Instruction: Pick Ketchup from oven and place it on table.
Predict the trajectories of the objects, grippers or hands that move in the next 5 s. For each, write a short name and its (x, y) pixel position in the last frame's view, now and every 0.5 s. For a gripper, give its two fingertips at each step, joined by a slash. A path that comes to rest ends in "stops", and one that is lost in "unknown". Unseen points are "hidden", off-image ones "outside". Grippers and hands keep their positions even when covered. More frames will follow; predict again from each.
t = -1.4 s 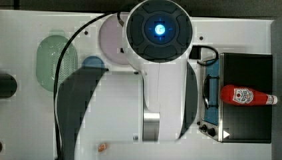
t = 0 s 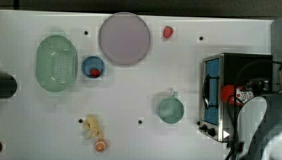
red ketchup bottle: (247, 96) (247, 96) (247, 96) (247, 96) (246, 90) (242, 71) (210, 53) hidden hidden (153, 83) (155, 88)
gripper: (255, 118)/(250, 91) (257, 110)/(255, 85) (245, 109)/(245, 87) (242, 106)/(242, 90) (249, 106)/(248, 89) (249, 85)/(243, 62) (172, 62)/(158, 43) (139, 88)/(126, 76) (149, 100)/(139, 89) (151, 96)/(142, 85) (153, 107)/(141, 93)

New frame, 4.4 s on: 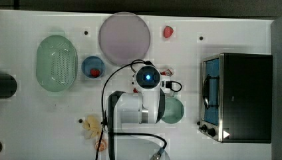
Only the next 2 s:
red ketchup bottle: (152, 81) (155, 88) stops
gripper: (151, 94)/(141, 84) (154, 105)/(143, 91) (153, 94)/(139, 79) (157, 78)/(136, 54) (166, 81)/(145, 55)

